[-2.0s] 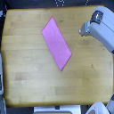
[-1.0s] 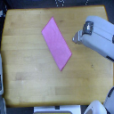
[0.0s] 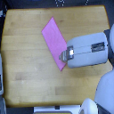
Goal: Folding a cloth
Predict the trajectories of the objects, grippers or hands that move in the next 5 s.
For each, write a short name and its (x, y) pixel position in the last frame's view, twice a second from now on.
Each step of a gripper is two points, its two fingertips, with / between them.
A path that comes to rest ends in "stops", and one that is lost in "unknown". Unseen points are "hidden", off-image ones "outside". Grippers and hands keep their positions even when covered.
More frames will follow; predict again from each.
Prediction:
pink cloth: (57, 43) (57, 43) (57, 43) (57, 44) (57, 44) (57, 43) (57, 43) (57, 42) (56, 41) (55, 38) (51, 34)
robot gripper: (63, 59)/(73, 57) (62, 60)/(71, 57) (60, 61)/(70, 58) (62, 60)/(69, 58) (63, 59)/(67, 58) (64, 58)/(66, 58) (65, 57)/(67, 56) (66, 55)/(67, 55) (64, 51)/(66, 51) (60, 45)/(62, 45) (52, 35)/(54, 35)

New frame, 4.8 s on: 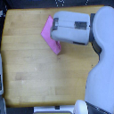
pink cloth: (52, 35) (49, 32) (46, 30) stops
robot gripper: (55, 39)/(57, 39) (47, 30)/(48, 30) (42, 28)/(44, 28) (42, 27)/(45, 28) (41, 26)/(47, 27) (39, 25)/(48, 26) (38, 23)/(49, 25) (38, 18)/(49, 20) (39, 9)/(51, 12) (44, 2)/(55, 6) outside

